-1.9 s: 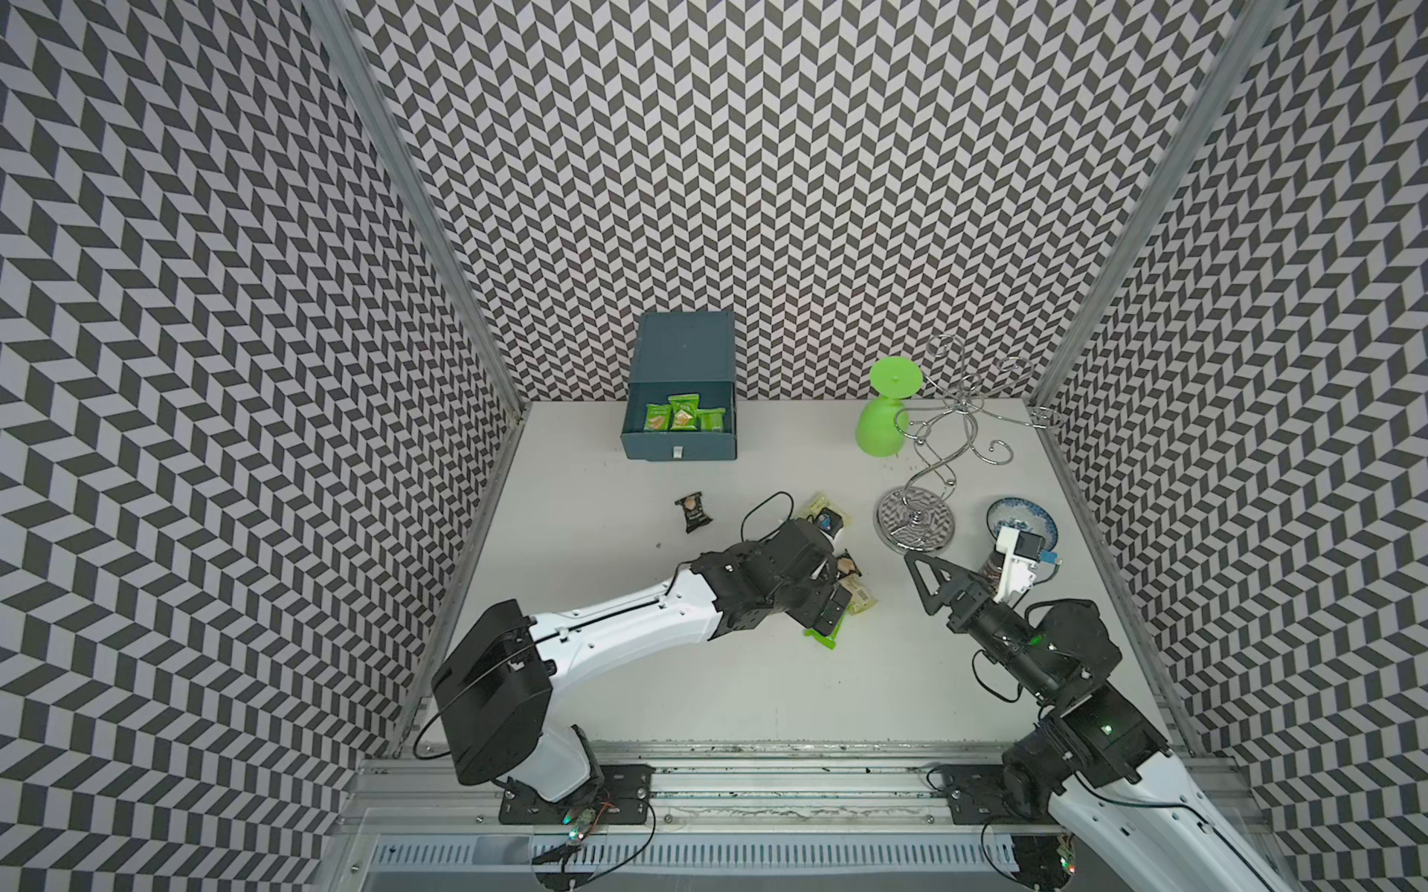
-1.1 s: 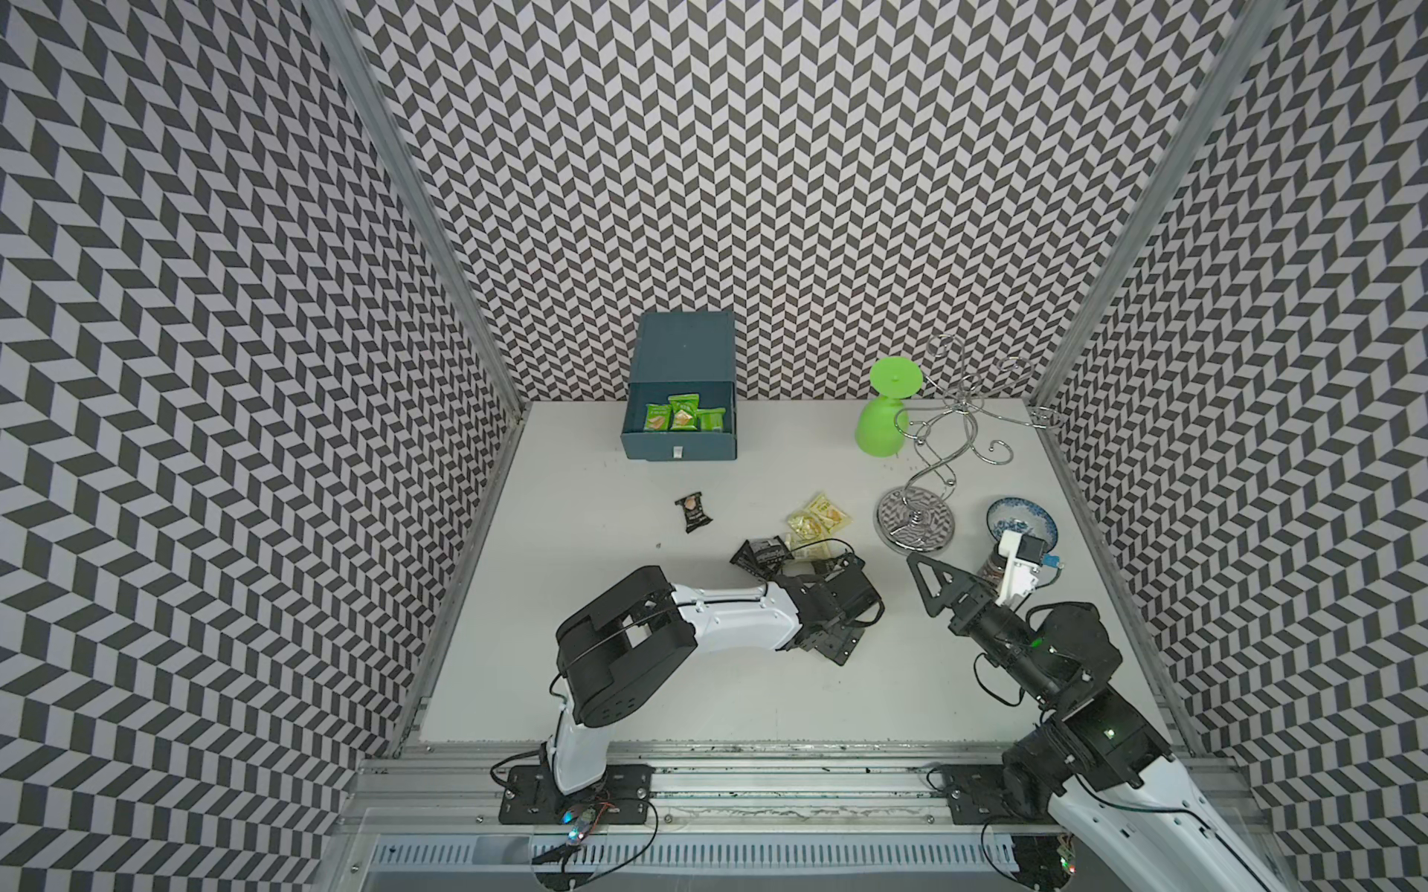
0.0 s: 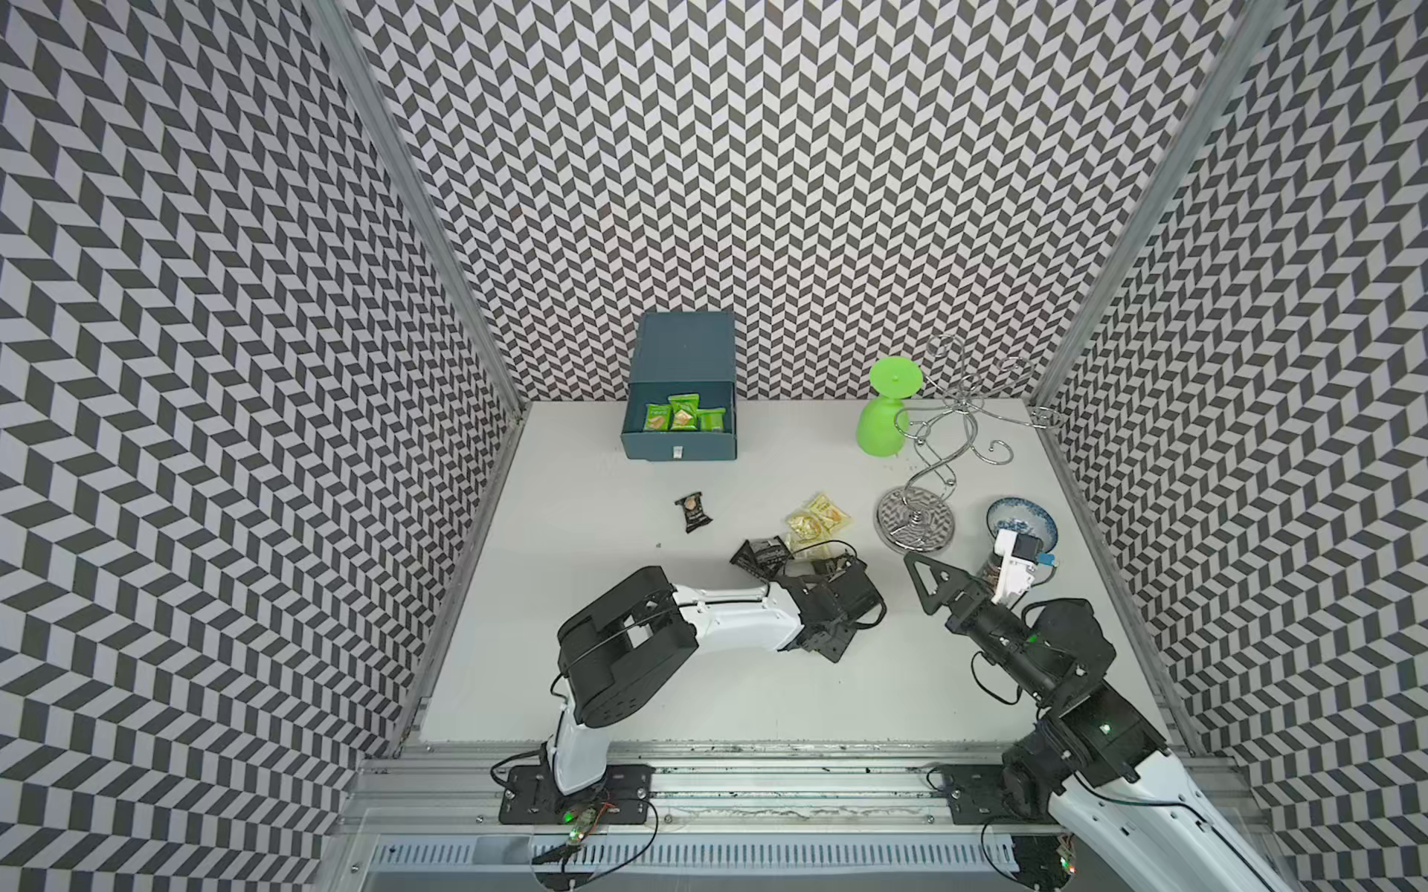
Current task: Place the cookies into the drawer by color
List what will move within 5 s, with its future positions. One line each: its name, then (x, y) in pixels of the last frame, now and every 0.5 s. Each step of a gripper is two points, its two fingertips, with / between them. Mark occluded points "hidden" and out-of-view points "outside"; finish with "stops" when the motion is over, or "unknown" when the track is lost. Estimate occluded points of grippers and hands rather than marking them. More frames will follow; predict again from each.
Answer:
green cookie packet: hidden hidden hidden (759, 415) (738, 377) hidden hidden hidden (712, 413) stops
robot's left gripper: (817, 619)/(836, 633) (818, 601)/(839, 614) (795, 536)/(818, 545) (746, 436)/(769, 440) (726, 397)/(749, 398) (697, 397)/(719, 397) (696, 408)/(720, 408) (694, 398)/(723, 398) (673, 373)/(703, 371) (646, 472)/(664, 458) (667, 475)/(676, 457)

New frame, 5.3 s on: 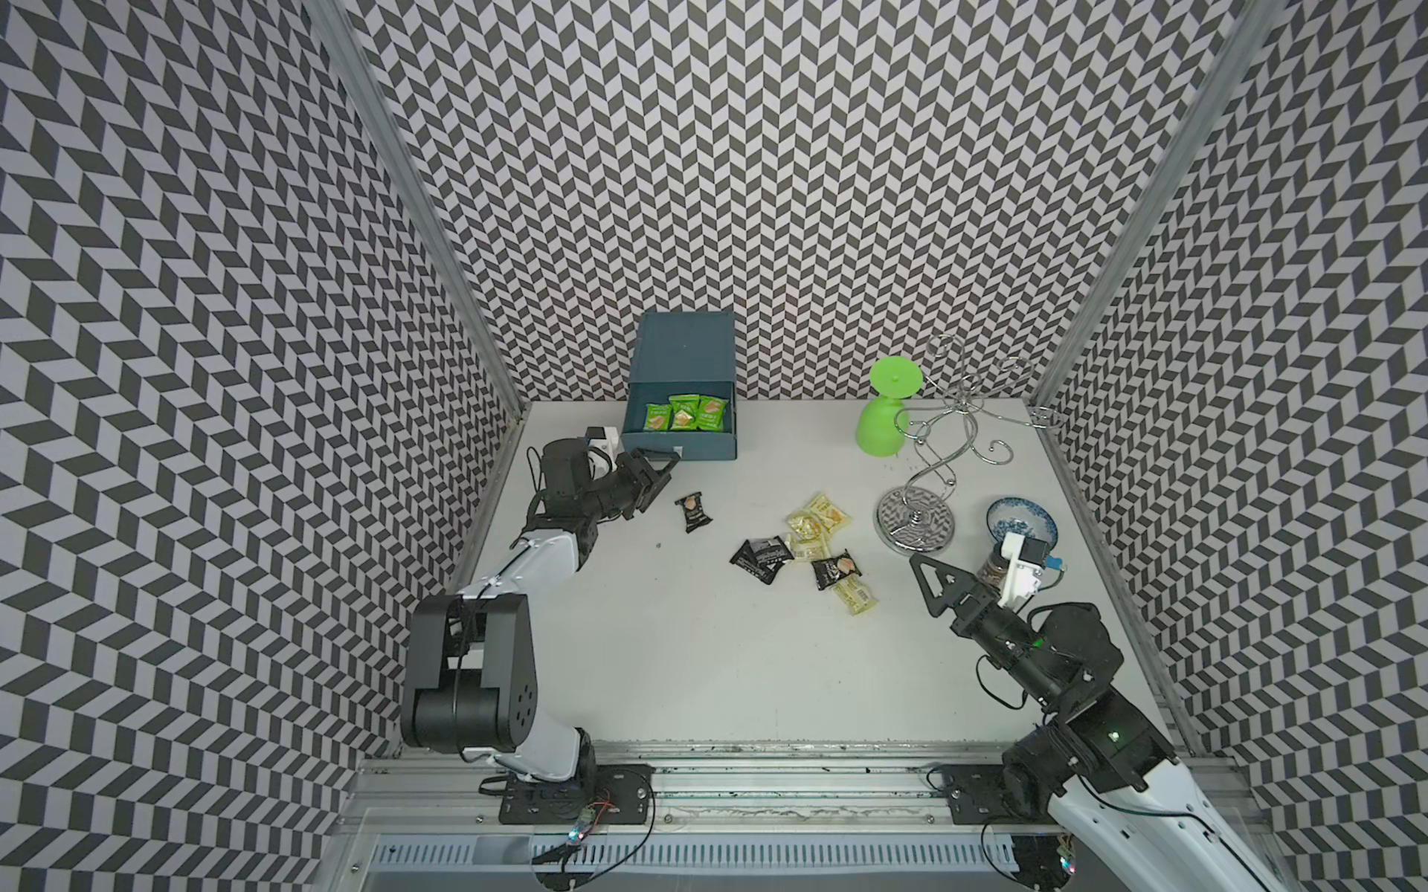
teal drawer: (681, 421) (681, 417) (682, 406) (683, 397) stops
robot's left gripper: (669, 474)/(678, 456) (676, 449)/(679, 441) (679, 421)/(681, 414) (679, 405)/(682, 396) (679, 404)/(683, 390) (658, 422)/(677, 395) (667, 437)/(686, 422) (685, 444)/(696, 431) (688, 435)/(690, 431) (690, 444)/(695, 433) (690, 427)/(692, 423)

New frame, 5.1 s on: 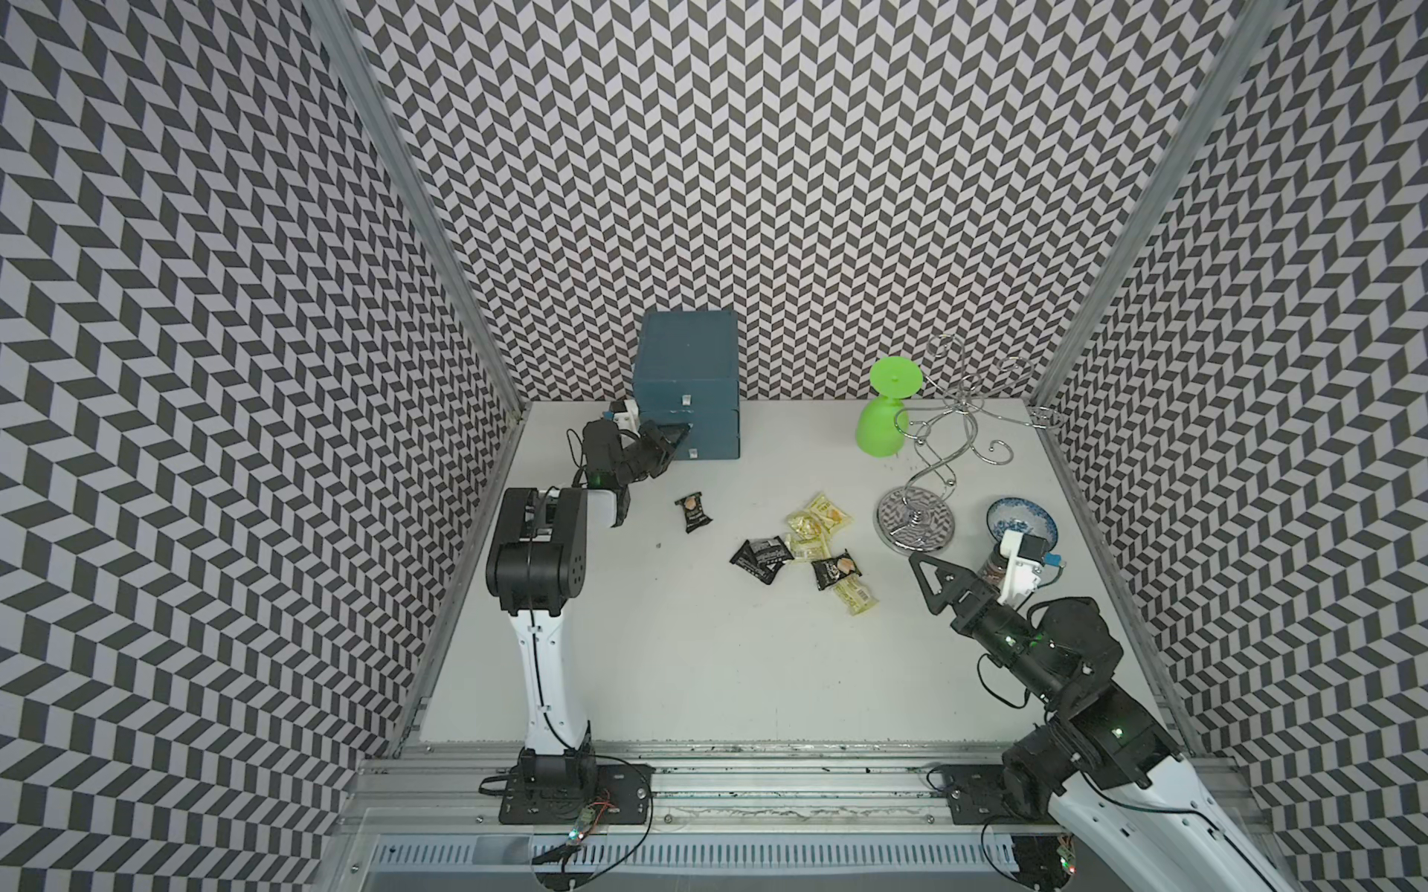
black cookie packet: (694, 511) (694, 511) (694, 511) (694, 511) hidden hidden hidden hidden hidden hidden (705, 466)
robot's left gripper: (690, 427)/(691, 426) (691, 453)/(691, 452) (691, 477)/(693, 474) (683, 498)/(700, 480) (686, 497)/(717, 486) (685, 520)/(719, 511) (687, 514)/(713, 508) (689, 514)/(706, 510) (689, 517)/(706, 514) (688, 530)/(702, 528) (688, 479)/(703, 475)
robot's right gripper: (911, 556)/(936, 570) (911, 556)/(935, 570) (910, 557)/(934, 572) (910, 557)/(934, 571) (906, 555)/(929, 569) (876, 554)/(905, 551) stops

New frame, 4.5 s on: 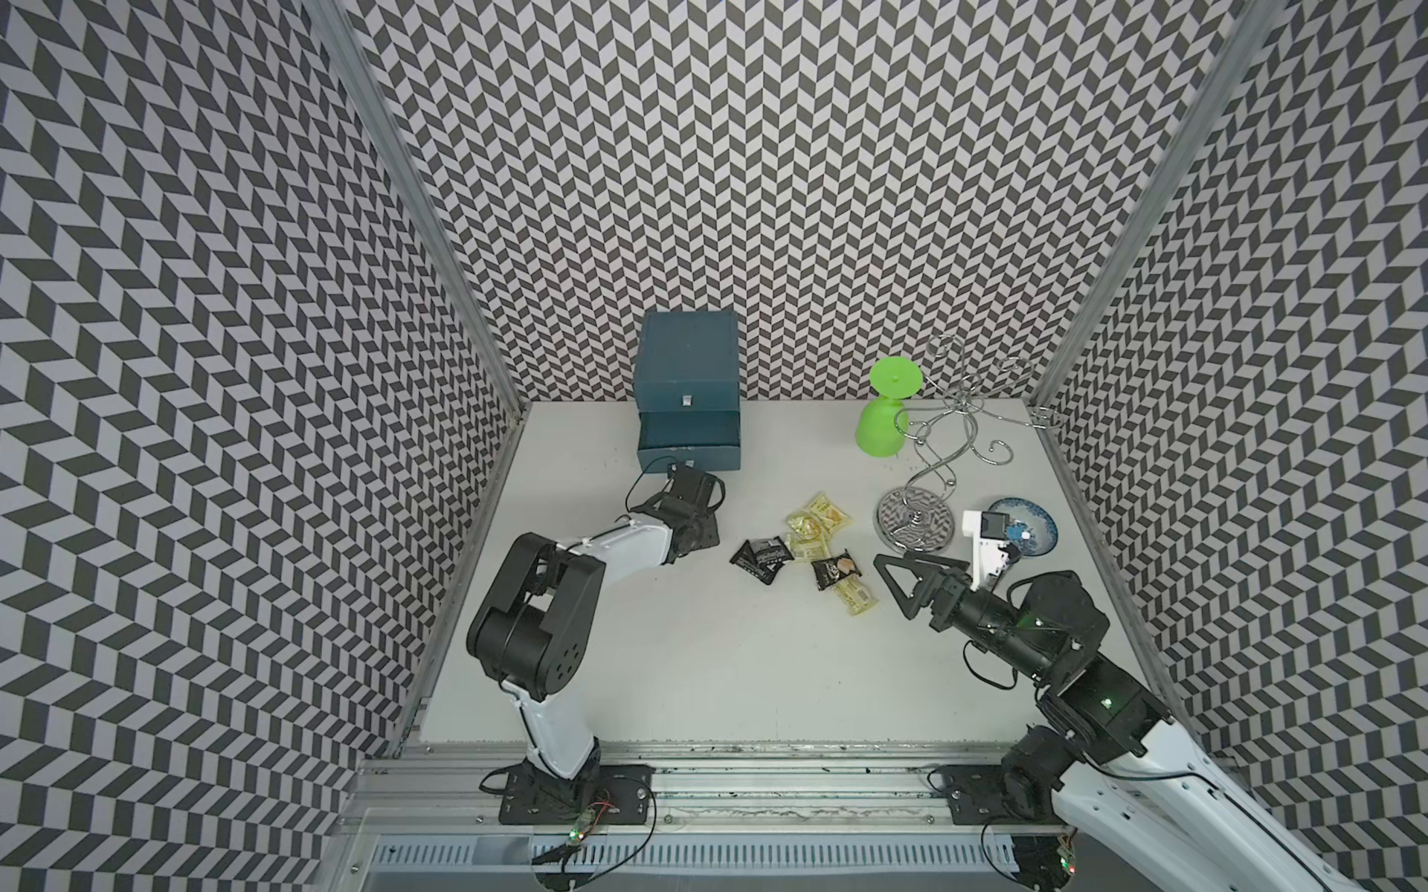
black cookie packet: hidden (705, 466) (673, 413) hidden hidden (685, 444) (685, 444) (685, 444) (685, 444) (685, 444) hidden
robot's left gripper: (688, 530)/(702, 528) (688, 479)/(703, 475) (665, 426)/(677, 421) (665, 434)/(683, 425) (706, 434)/(728, 432) (750, 494)/(782, 514) (752, 520)/(786, 560) (762, 538)/(780, 560) (766, 542)/(777, 555) (757, 480)/(771, 491) (693, 400)/(711, 404)

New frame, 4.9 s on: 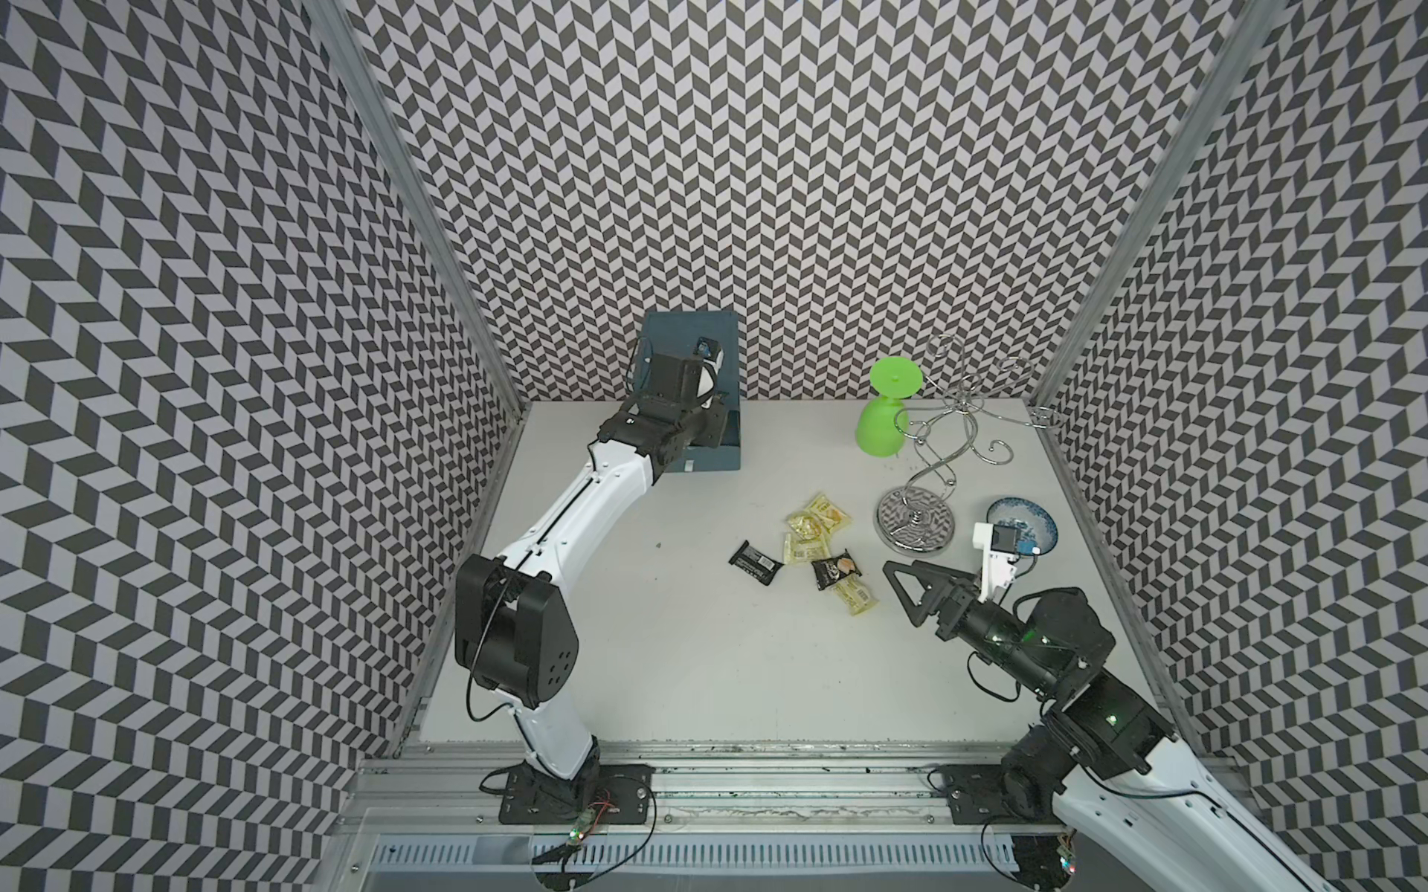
black cookie packet: (754, 562) (754, 562) (754, 562) (754, 562) (754, 562) (754, 562) (754, 562) (754, 569) (752, 573) (759, 575) (757, 496)
robot's left gripper: (701, 404)/(719, 410) (665, 416)/(683, 417) (661, 433)/(685, 433) (659, 423)/(687, 423) (692, 460)/(727, 466) (725, 551)/(754, 546) (731, 579)/(776, 550) (736, 576)/(767, 557) (739, 576)/(760, 566) (746, 574)/(766, 566) (754, 493)/(775, 483)

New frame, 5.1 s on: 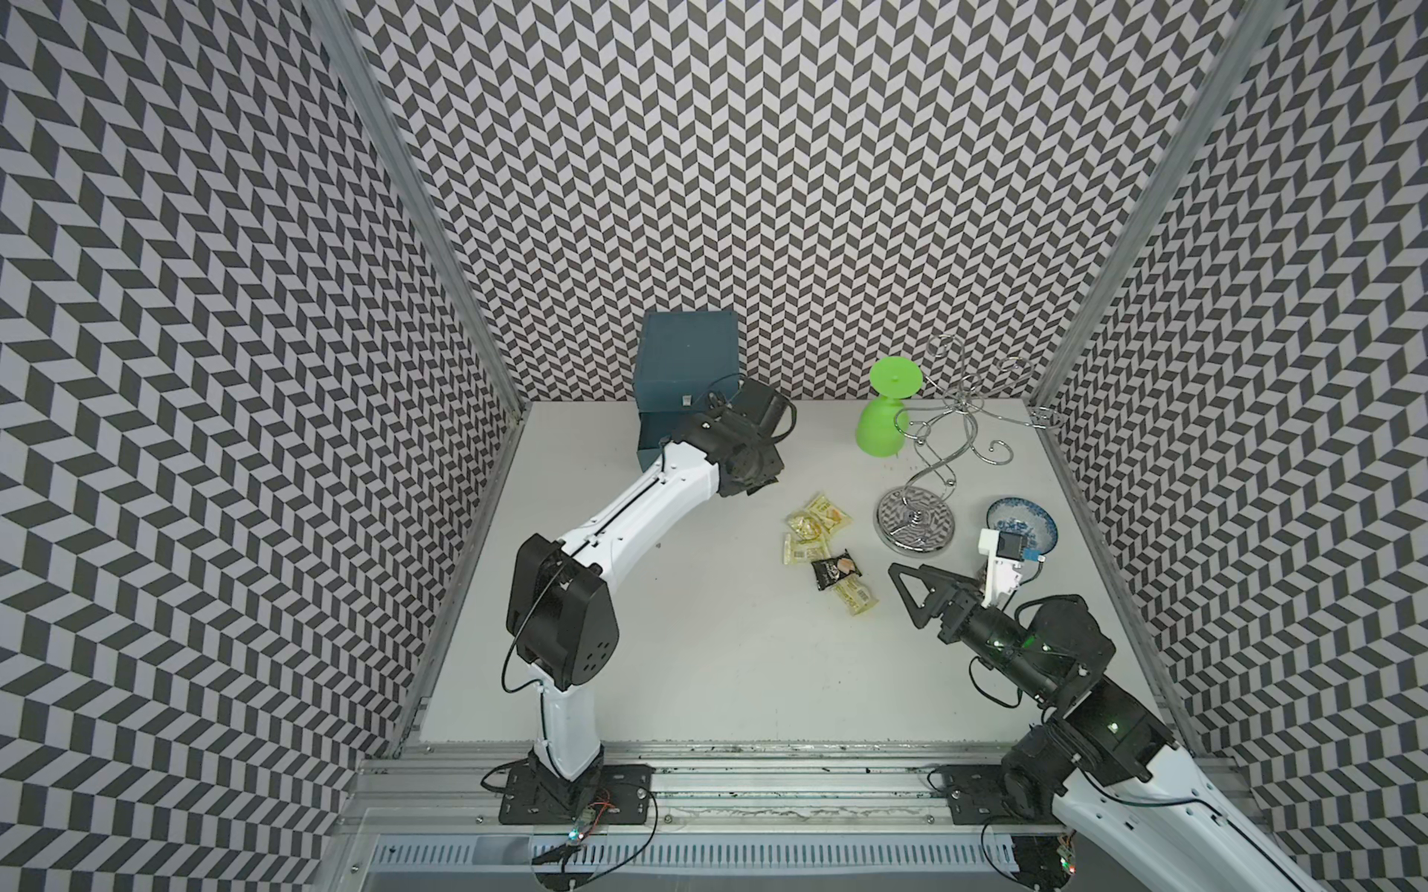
black cookie packet: (756, 479) hidden hidden hidden hidden hidden (685, 421) stops
robot's left gripper: (741, 472)/(762, 462) (671, 440)/(689, 427) (662, 440)/(678, 426) (663, 441)/(684, 421) (663, 437)/(689, 413) (708, 426)/(741, 414) (790, 476)/(820, 503) (832, 518)/(853, 552) (831, 527)/(849, 560) (832, 557)/(848, 592) (843, 569)/(854, 591)

